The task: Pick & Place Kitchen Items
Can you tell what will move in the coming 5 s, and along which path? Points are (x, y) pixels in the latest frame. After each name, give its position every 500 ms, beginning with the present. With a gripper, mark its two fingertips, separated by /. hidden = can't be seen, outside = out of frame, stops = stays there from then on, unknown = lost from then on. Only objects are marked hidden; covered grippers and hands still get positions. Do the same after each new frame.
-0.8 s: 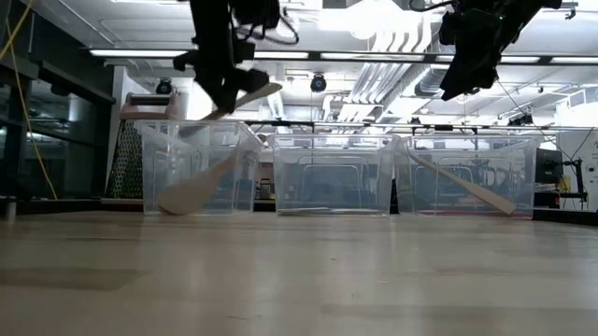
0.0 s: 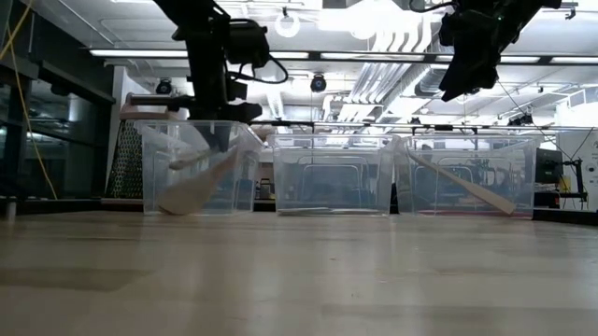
slim wooden utensil: (221, 148) (209, 175) stops
robot's left gripper: (217, 149)/(223, 151) (214, 150)/(225, 152) (215, 131)/(226, 132) (223, 62)/(230, 59) (208, 60)/(212, 52) (157, 68)/(159, 57) (148, 87)/(150, 76) (160, 102)/(160, 89) (160, 107)/(159, 94) (158, 113)/(157, 101) (158, 114)/(157, 102)
robot's right gripper: (441, 90)/(443, 100) (441, 90)/(443, 100) (440, 89)/(443, 100) (424, 80)/(428, 90) (413, 32)/(409, 53) (419, 29)/(416, 52) (443, 35)/(441, 53) (443, 42)/(440, 57) (445, 51)/(442, 65) (449, 64)/(445, 77) (449, 64)/(445, 77)

